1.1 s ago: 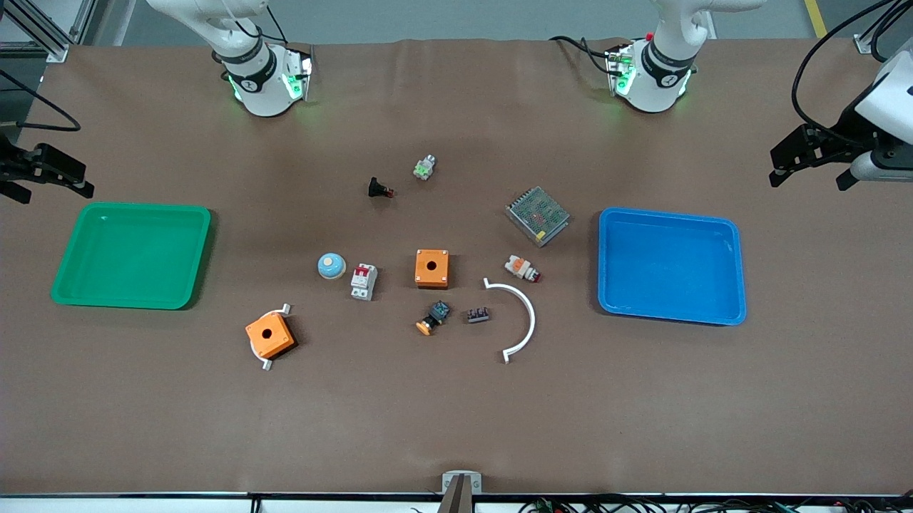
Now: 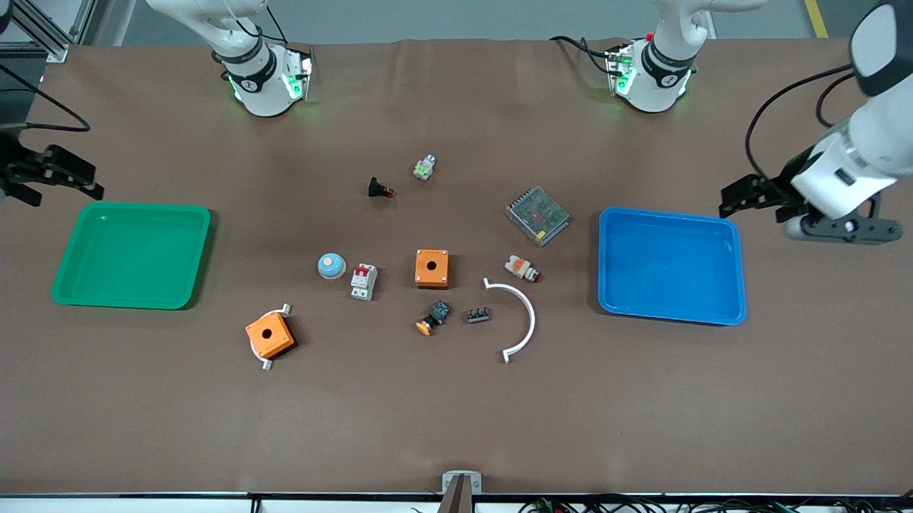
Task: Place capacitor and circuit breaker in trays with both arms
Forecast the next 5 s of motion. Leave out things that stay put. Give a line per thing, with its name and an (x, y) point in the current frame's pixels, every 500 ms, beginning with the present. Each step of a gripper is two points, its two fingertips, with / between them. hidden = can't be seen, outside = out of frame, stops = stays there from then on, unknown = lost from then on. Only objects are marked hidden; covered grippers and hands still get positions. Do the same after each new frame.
white and red circuit breaker: (364, 282) (364, 282) (364, 282) (364, 282) (364, 282) (364, 282) (276, 267) (160, 247) (148, 236) (149, 239) (157, 244)
small black capacitor: (478, 315) (478, 315) (478, 315) (478, 315) hidden hidden hidden hidden hidden (629, 286) (646, 271)
robot's left gripper: (721, 215)/(773, 219) (627, 255)/(677, 255) (545, 296)/(591, 290) (504, 318)/(545, 310) (459, 321)/(496, 311) (458, 318)/(494, 309) (461, 313)/(491, 306) (467, 319)/(487, 315) (529, 315)/(551, 309) (617, 286)/(639, 282) (644, 266)/(665, 264)
robot's right gripper: (44, 201)/(101, 195) (186, 243)/(236, 241) (303, 269)/(344, 272) (334, 280)/(367, 283) (349, 282)/(372, 285) (352, 284)/(368, 286) (266, 269)/(285, 271) (147, 250)/(165, 249) (132, 241)/(149, 238) (136, 241)/(152, 239) (145, 247)/(160, 245)

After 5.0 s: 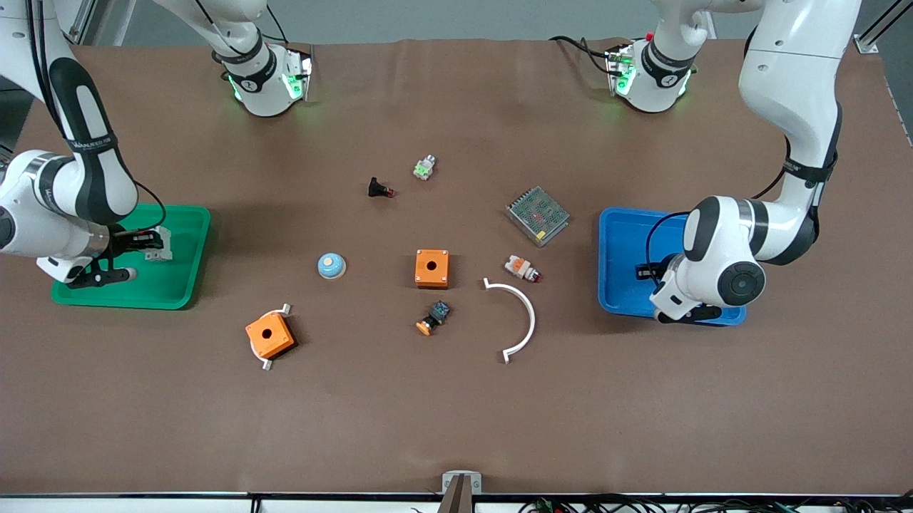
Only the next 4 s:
robot's left gripper: (643, 267)/(664, 265) (643, 264)/(664, 262) (638, 276)/(674, 273) (670, 288)/(716, 285) (713, 260)/(768, 256) (765, 235)/(825, 230) (779, 208)/(843, 206) (793, 203)/(859, 201) (797, 205)/(864, 202)
robot's right gripper: (144, 247)/(160, 244) (149, 251)/(164, 248) (142, 258)/(159, 255) (116, 262)/(153, 254) (88, 256)/(131, 243) (103, 254)/(151, 251) (52, 221)/(108, 220) (35, 215)/(92, 213) (51, 216)/(106, 212)

